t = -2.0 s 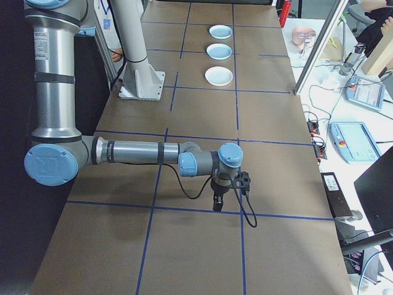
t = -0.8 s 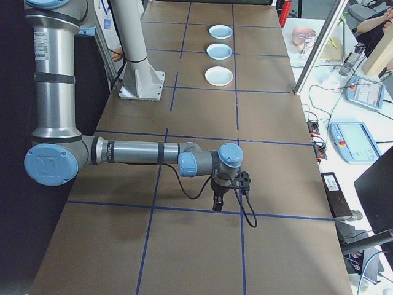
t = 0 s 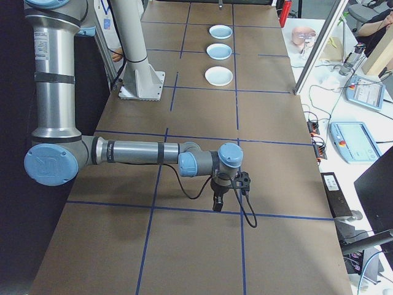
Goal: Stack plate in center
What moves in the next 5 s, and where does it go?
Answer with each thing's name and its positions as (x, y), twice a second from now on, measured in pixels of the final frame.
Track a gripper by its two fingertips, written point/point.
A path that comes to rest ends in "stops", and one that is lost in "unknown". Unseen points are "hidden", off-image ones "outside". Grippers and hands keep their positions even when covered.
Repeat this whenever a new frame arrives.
light blue plate: (220, 31) (220, 31) (220, 31) (220, 31) (220, 32) (219, 32) (218, 33) (218, 35) (219, 36) (220, 38) (219, 41)
right gripper: (220, 10)/(220, 8) (222, 17)/(222, 15) (223, 24)/(223, 22) (223, 28)/(223, 26) (222, 28)/(222, 27) (221, 29)/(221, 27) (219, 29)/(219, 27) (219, 30)/(219, 28) (220, 31)/(220, 30) (221, 33)/(221, 31) (220, 35)/(220, 34)

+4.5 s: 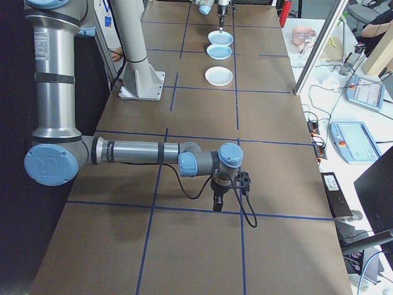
light blue plate: (220, 38) (219, 41) (218, 44) (217, 48) (217, 48) (218, 48) (219, 47) (219, 48) (219, 49) stops
right gripper: (221, 33)/(221, 31) (220, 36)/(220, 34) (219, 39)/(219, 37) (217, 41)/(217, 40) (217, 42)/(217, 41) (218, 41)/(218, 40) (219, 41)/(219, 40) (220, 42)/(220, 40) (222, 43)/(222, 41) (225, 44)/(225, 42) (223, 52)/(223, 49)

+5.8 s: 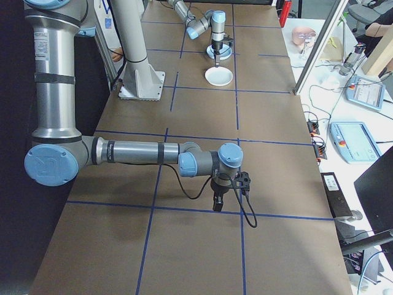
white plate: (219, 76) (219, 76) (219, 76) (218, 77) (218, 76) (220, 65) (223, 54) (224, 46) stops
right gripper: (217, 68)/(217, 65) (215, 70)/(215, 67) (214, 72)/(214, 69) (215, 71)/(215, 69) (216, 69)/(216, 68) (219, 58)/(219, 56) (221, 46)/(221, 45) (222, 38)/(222, 37) stops

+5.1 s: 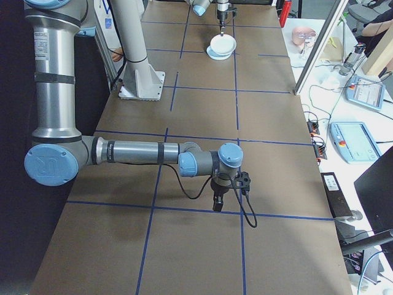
right gripper: (222, 36)/(222, 35) (222, 36)/(222, 35) (221, 37)/(221, 36) (220, 37)/(220, 36) (221, 38)/(221, 36) (221, 36)/(221, 34) (223, 26)/(223, 24) (223, 18)/(223, 16) outside outside outside

